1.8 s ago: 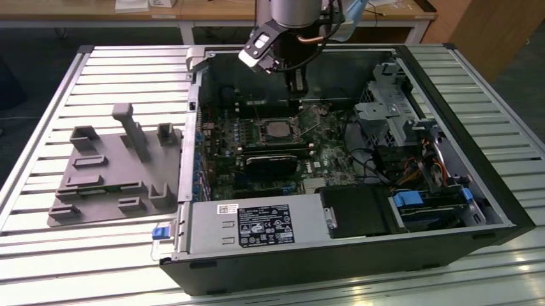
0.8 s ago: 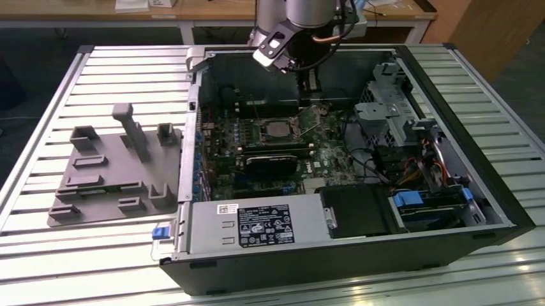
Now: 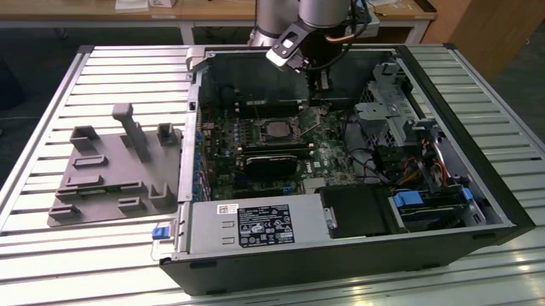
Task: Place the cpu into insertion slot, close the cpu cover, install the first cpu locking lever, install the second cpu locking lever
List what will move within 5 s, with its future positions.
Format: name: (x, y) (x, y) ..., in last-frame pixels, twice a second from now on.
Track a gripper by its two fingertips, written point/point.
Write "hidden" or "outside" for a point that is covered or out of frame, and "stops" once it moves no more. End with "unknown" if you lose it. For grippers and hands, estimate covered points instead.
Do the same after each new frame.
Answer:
gripper: (313, 109)/(313, 109) (318, 109)/(318, 109) (323, 109)/(323, 109) (324, 110)/(324, 110) (325, 112)/(325, 112) (326, 113)/(326, 113) (327, 115)/(327, 115) (326, 117)/(326, 117) stops

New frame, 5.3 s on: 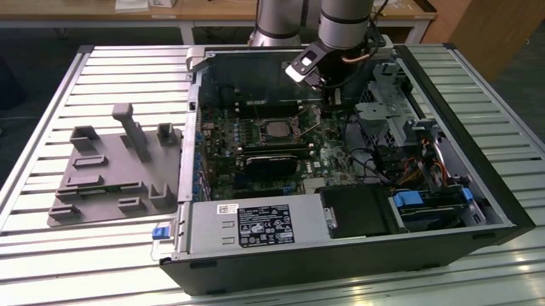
metal CPU socket cover: (308, 122) (308, 121) (306, 120) (304, 119) (300, 120) (295, 120) (291, 121) (286, 121) (281, 125) (278, 128) (278, 128)
gripper: (324, 120)/(324, 120) (321, 120)/(321, 120) (317, 121)/(317, 120) (313, 121)/(313, 121) (311, 121)/(311, 121) (310, 121)/(310, 121) (305, 121)/(305, 121) (299, 121)/(299, 121) stops

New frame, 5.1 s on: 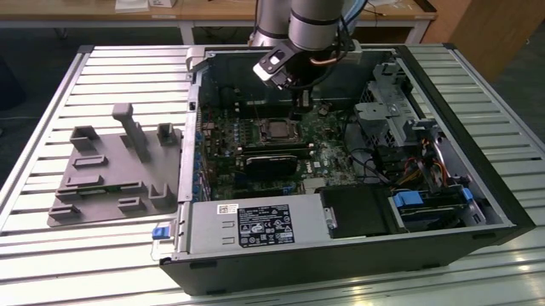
gripper: (295, 122)/(295, 122) (295, 122)/(295, 122) (292, 123)/(292, 123) (286, 124)/(286, 124) (281, 124)/(281, 124) stops

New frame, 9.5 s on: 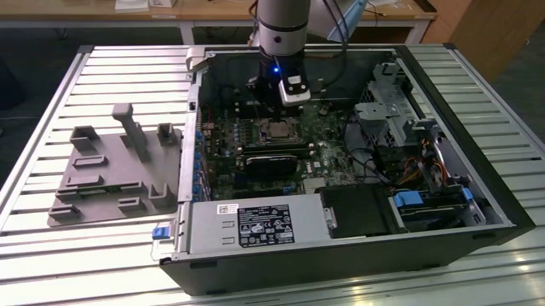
gripper: (277, 122)/(277, 122) (277, 122)/(277, 122) (278, 123)/(277, 123) (278, 124)/(278, 124) (278, 125)/(278, 125) (276, 125)/(275, 125) (274, 127)/(274, 127) (272, 129)/(272, 128) (268, 130)/(268, 130) stops

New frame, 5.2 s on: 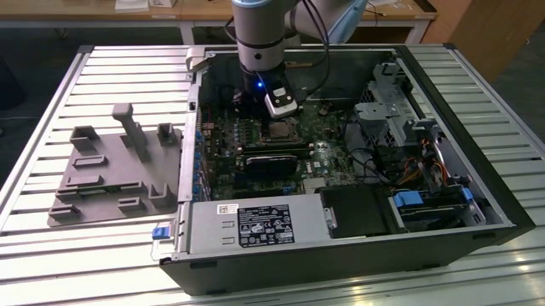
gripper: (266, 132)/(266, 132) (266, 133)/(266, 133) (266, 133)/(266, 133) (267, 131)/(266, 131) (267, 129)/(267, 129) (268, 129)/(268, 129) (273, 128)/(273, 128) (278, 128)/(278, 128) (278, 128)/(278, 128) (279, 126)/(279, 126) (279, 123)/(279, 123)

